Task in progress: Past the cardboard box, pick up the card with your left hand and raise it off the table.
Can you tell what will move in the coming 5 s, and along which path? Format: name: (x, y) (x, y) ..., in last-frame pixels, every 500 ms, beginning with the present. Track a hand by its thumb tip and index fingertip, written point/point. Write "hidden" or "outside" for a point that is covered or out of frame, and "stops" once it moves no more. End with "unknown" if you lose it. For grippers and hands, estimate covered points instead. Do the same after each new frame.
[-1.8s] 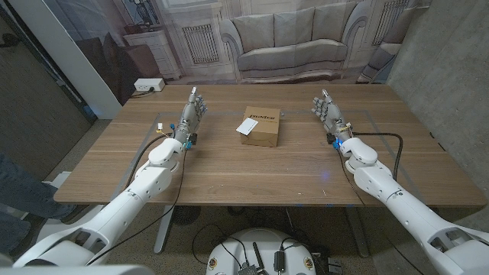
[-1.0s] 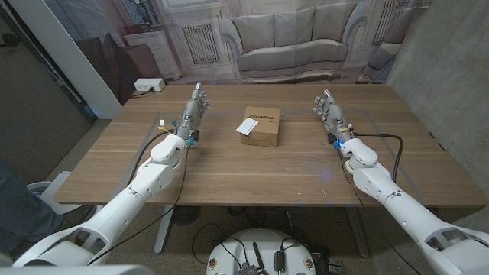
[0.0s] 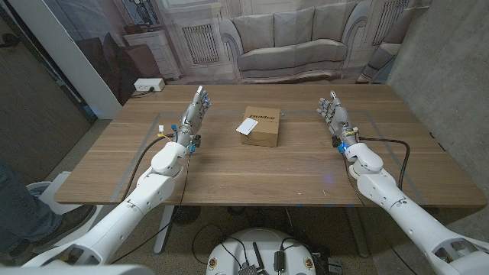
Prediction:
left hand: (201, 86)/(206, 92) (197, 91)/(202, 94) (196, 93)/(199, 95) (194, 95)/(196, 97) (195, 98)/(194, 97) (197, 100)/(193, 97) (199, 103)/(192, 97) (202, 105)/(194, 97) (207, 106)/(197, 97) (212, 108)/(200, 96) (219, 108)/(205, 95)

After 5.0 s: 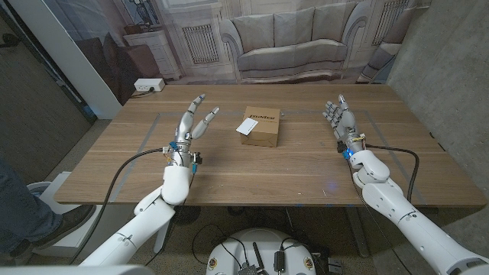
left hand: (219, 108)/(205, 95) (221, 109)/(206, 94) (223, 110)/(208, 95) (226, 113)/(210, 95) (228, 115)/(212, 96) (230, 115)/(215, 96) (233, 116)/(219, 96) (235, 118)/(223, 99) (236, 122)/(225, 101) (238, 125)/(229, 104) (241, 129)/(234, 107)

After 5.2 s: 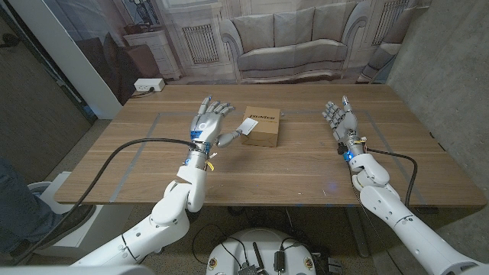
left hand: (241, 131)/(235, 108) (244, 134)/(238, 112) (246, 138)/(239, 115) (246, 140)/(240, 117) (246, 141)/(240, 119) (245, 143)/(241, 121) (248, 143)/(243, 121) (248, 141)/(244, 123) stops

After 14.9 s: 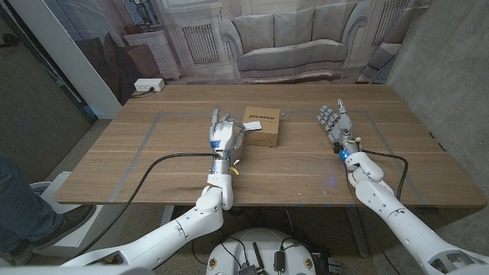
white card: (251, 126) (251, 125) (251, 125) (249, 122) (248, 119) (246, 116) (246, 113) (245, 109) (243, 104) (241, 98) (239, 92)
left hand: (244, 130)/(244, 128) (243, 127)/(244, 125) (243, 125)/(243, 122) (241, 122)/(242, 120) (239, 119)/(240, 117) (238, 116)/(238, 113) (236, 113)/(237, 110) (235, 108)/(235, 105) (233, 104)/(233, 100) (231, 98)/(231, 94) (229, 92)/(229, 89)

